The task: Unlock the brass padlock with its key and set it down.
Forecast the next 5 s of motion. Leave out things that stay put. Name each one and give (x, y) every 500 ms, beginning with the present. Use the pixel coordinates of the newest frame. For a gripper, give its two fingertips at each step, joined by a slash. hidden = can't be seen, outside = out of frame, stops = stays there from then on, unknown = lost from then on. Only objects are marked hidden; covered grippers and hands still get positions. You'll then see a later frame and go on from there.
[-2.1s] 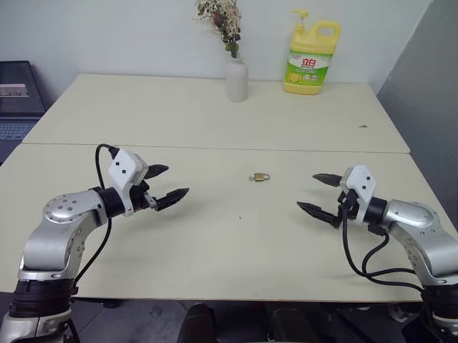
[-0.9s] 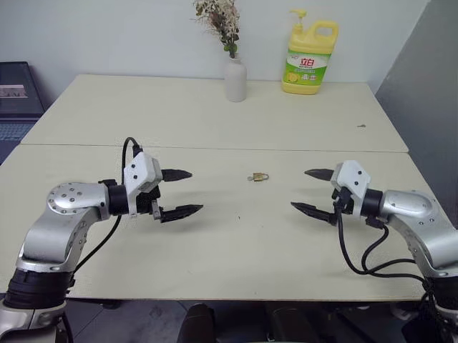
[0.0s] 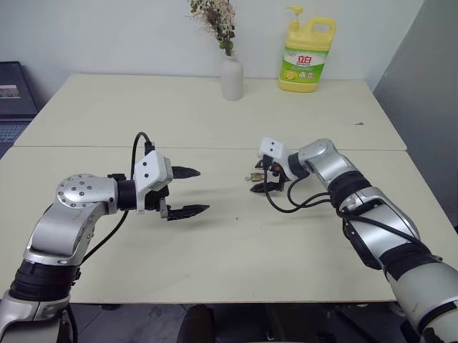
brass padlock: (258, 177) (258, 177) (259, 179) (272, 182) (272, 179) (259, 166) (257, 166) (254, 165) stops
small silver key: (248, 179) (248, 178) (249, 179) (260, 183) (260, 177) (246, 167) (244, 168) (241, 166) stops
left gripper: (200, 174)/(210, 206) (201, 176)/(210, 208) (200, 176)/(209, 208) (196, 176)/(207, 207) (207, 167)/(219, 197) (227, 156)/(237, 186) (236, 157)/(243, 181) (242, 164)/(244, 169) stops
right gripper: (255, 166)/(249, 189) (253, 171)/(248, 186) (255, 175)/(252, 182) (267, 176)/(265, 185) (268, 172)/(267, 183) (255, 160)/(253, 172) (254, 160)/(251, 172) (249, 158)/(248, 171) stops

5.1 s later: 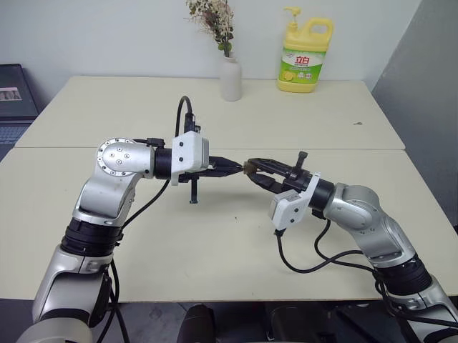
brass padlock: (253, 168) (252, 169) (251, 170) (251, 170) (252, 170) (252, 169) (248, 168) (247, 173) (248, 177) (247, 180) (247, 182)
left gripper: (243, 166)/(243, 169) (242, 161)/(246, 174) (242, 156)/(249, 180) (245, 163)/(250, 180) (248, 168)/(251, 175) (246, 168)/(250, 174) (242, 167)/(245, 174) (241, 171)/(244, 178) (242, 175)/(245, 182) (241, 178)/(245, 185) (241, 179)/(245, 186)
right gripper: (248, 160)/(246, 174) (247, 162)/(247, 175) (246, 163)/(247, 177) (246, 163)/(246, 178) (248, 163)/(248, 179) (259, 164)/(256, 184) (264, 167)/(261, 182) (255, 170)/(256, 172) (255, 172)/(256, 175) (257, 179)/(259, 181) (257, 185)/(259, 188)

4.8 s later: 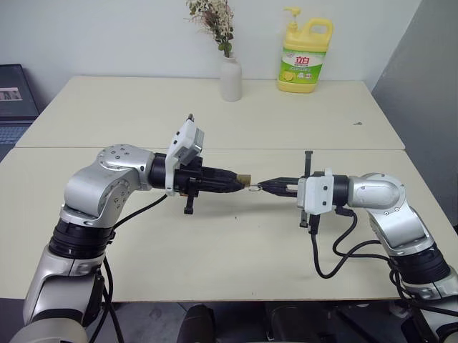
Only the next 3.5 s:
brass padlock: (247, 182) (247, 182) (246, 186) (245, 190) (246, 202) (244, 208) (242, 210) (240, 212)
left gripper: (241, 179)/(245, 186) (241, 179)/(245, 186) (240, 182)/(244, 189) (239, 186)/(243, 193) (241, 198)/(244, 204) (237, 202)/(242, 209) (226, 196)/(232, 209) (215, 191)/(223, 209)
right gripper: (257, 184)/(259, 186) (258, 187)/(258, 191) (268, 186)/(266, 203) (280, 182)/(277, 217) (278, 197)/(278, 239) (276, 205)/(278, 246) (276, 204)/(278, 244) (276, 202)/(277, 242)

